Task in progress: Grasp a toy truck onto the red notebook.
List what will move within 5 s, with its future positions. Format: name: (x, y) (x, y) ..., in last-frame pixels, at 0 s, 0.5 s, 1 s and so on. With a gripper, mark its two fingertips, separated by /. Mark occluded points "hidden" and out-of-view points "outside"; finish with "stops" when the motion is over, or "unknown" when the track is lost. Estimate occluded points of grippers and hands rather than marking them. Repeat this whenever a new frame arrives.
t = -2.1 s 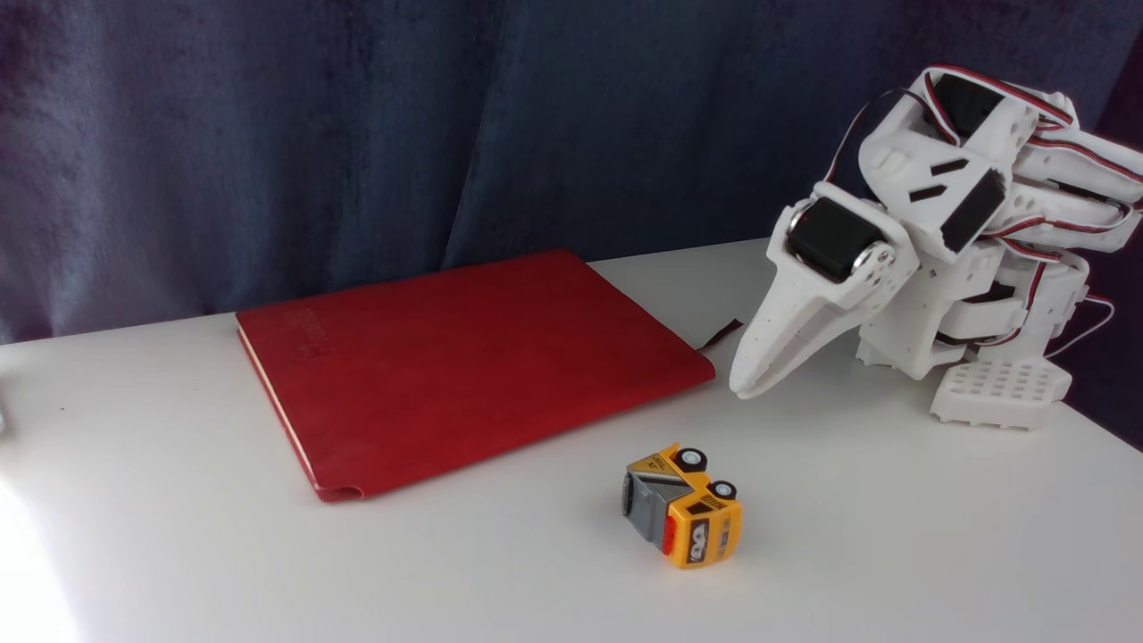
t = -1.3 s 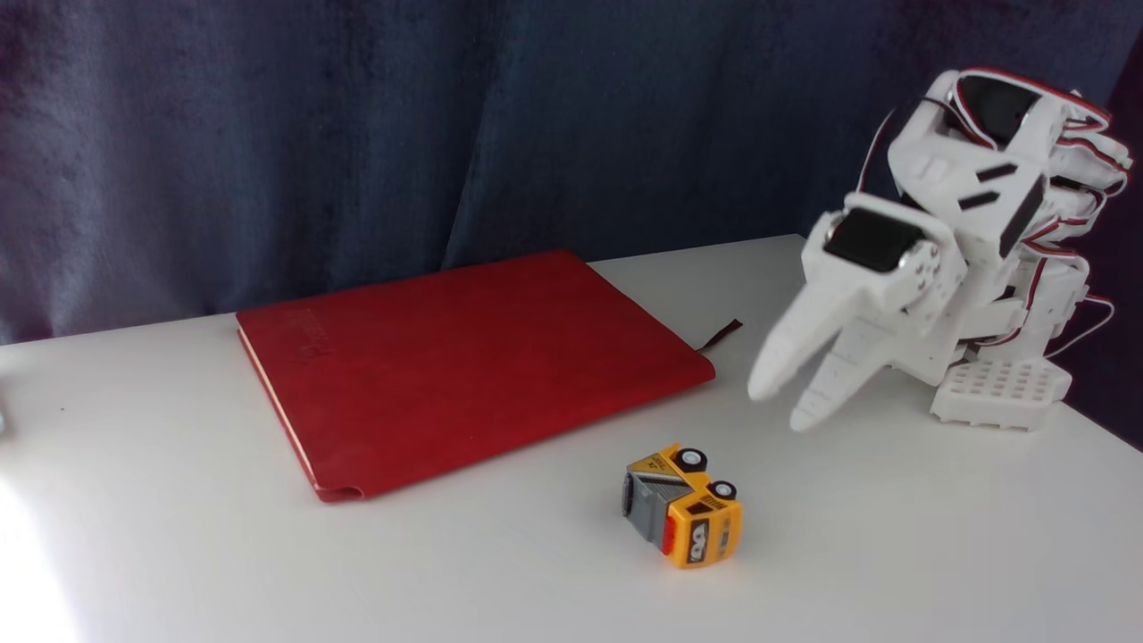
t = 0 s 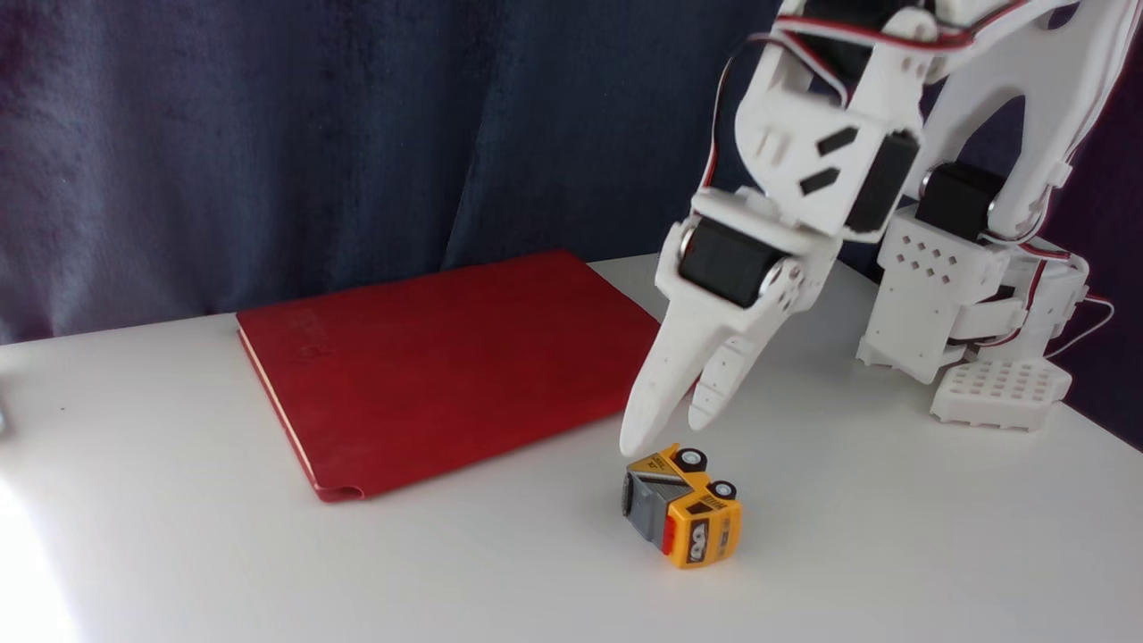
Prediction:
yellow toy truck: (682, 507) (692, 506) (701, 505) (716, 490) (751, 422) (786, 353) (793, 339) stops
gripper: (690, 437)/(650, 451) (688, 448)/(632, 448) (698, 488)/(637, 500) (751, 501)/(706, 518) (761, 491)/(742, 501) (745, 396)/(726, 401) (689, 275)/(639, 261) (715, 273)/(669, 256) (707, 301)/(672, 285) (728, 354)/(705, 345) (792, 419)/(786, 415)

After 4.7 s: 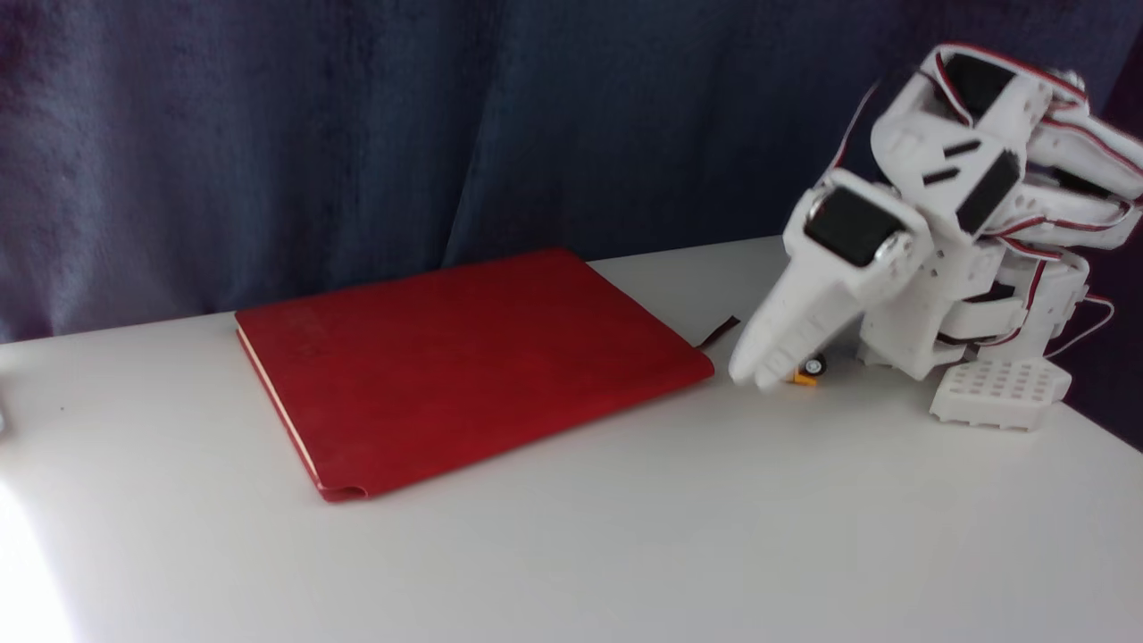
gripper: (753, 380)/(740, 372) (818, 432)/(816, 431) (808, 426)/(808, 426) (761, 385)/(754, 381) (776, 400)/(770, 397) (806, 417)/(806, 417) stops

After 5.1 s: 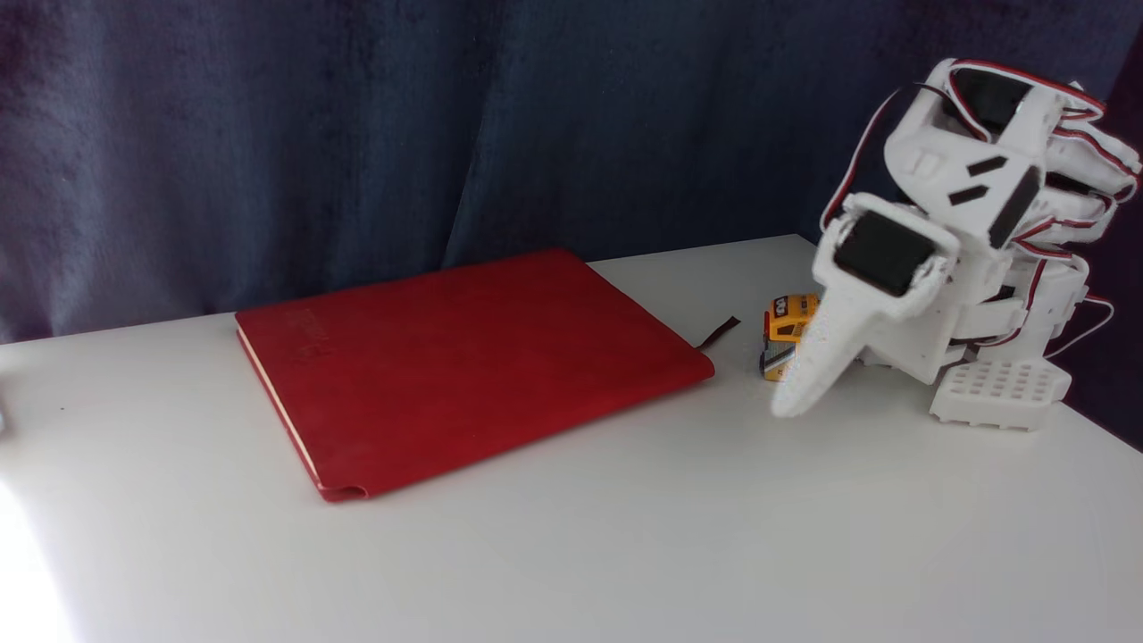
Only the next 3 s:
gripper: (784, 409)/(779, 406) (706, 333)/(675, 321) (693, 298)/(655, 283) (699, 293)/(667, 272) (743, 370)/(722, 357) (777, 411)/(774, 409) (806, 428)/(806, 428)

